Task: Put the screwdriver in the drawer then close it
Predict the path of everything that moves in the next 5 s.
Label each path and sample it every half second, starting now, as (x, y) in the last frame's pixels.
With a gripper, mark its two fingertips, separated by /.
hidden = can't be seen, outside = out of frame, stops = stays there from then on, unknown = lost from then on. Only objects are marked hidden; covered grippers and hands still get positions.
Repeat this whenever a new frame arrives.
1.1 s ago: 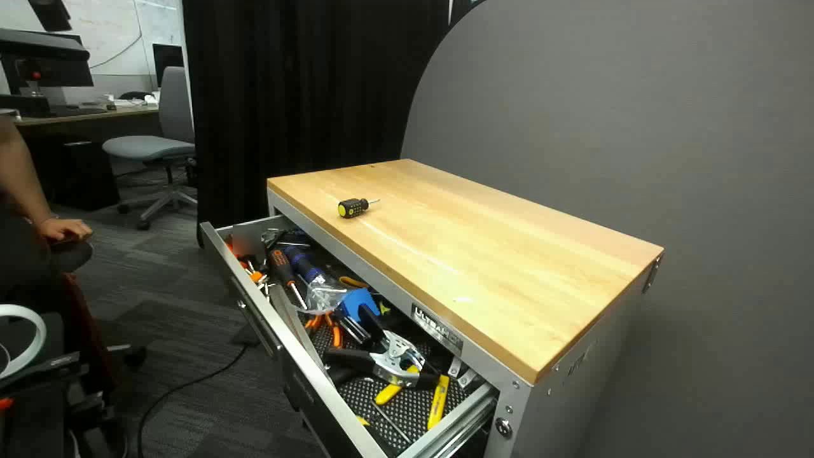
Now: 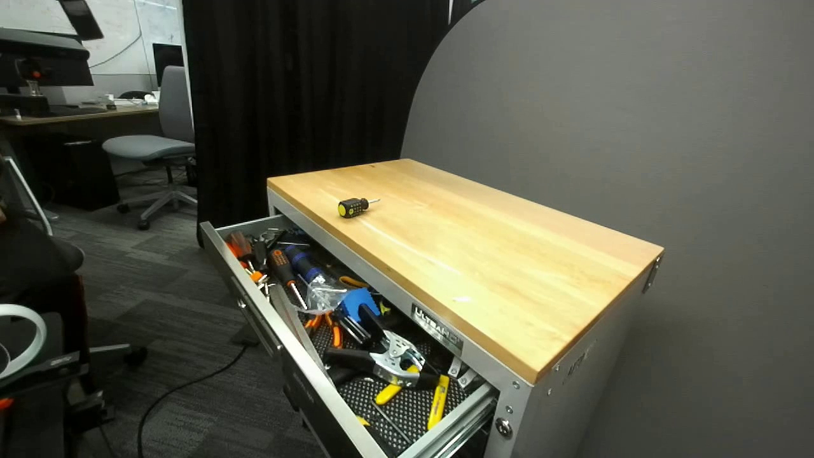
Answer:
stubby black and yellow screwdriver: (355, 207) (355, 207) (355, 207) (355, 207) (355, 207) (355, 207) (355, 207) (355, 207) (356, 207) (356, 208) (330, 215)
gripper: (95, 37)/(87, 27) (188, 12)/(170, 10) (192, 45)/(175, 41) (230, 91)/(207, 84) (294, 112)/(267, 112) (301, 121)/(273, 121) (330, 146)/(298, 144) (353, 181)/(320, 179) (365, 199)/(333, 199) (369, 210)/(355, 211) (343, 218)/(330, 217)

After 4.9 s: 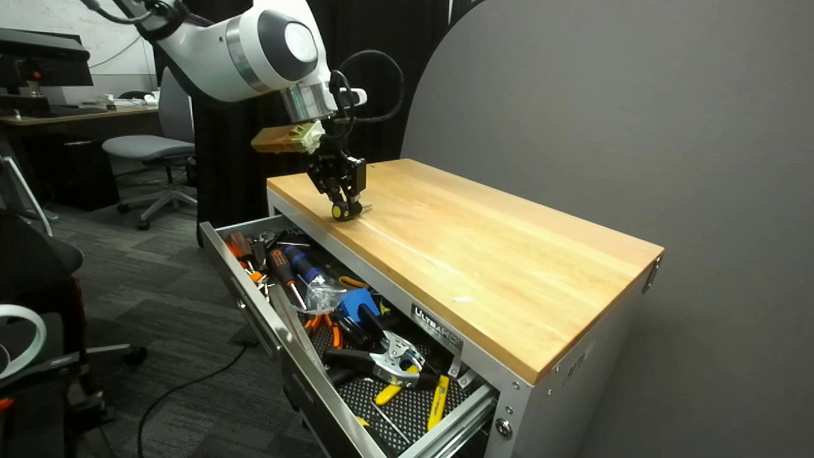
stubby black and yellow screwdriver: (348, 210) (284, 228) (271, 229) (296, 296) (296, 296) (296, 296) hidden hidden hidden hidden hidden
metal tool drawer: (341, 341) (341, 341) (341, 341) (341, 341) (341, 341) (345, 340) (363, 336) (382, 333) (392, 328) stops
gripper: (358, 213)/(344, 213) (291, 234)/(280, 232) (280, 232)/(270, 231) (272, 252)/(251, 247) (182, 306)/(163, 294) (198, 302)/(191, 299) (249, 291)/(248, 291) (293, 281)/(293, 281) (310, 268)/(307, 268) (267, 243)/(250, 240) (250, 167)/(227, 165)

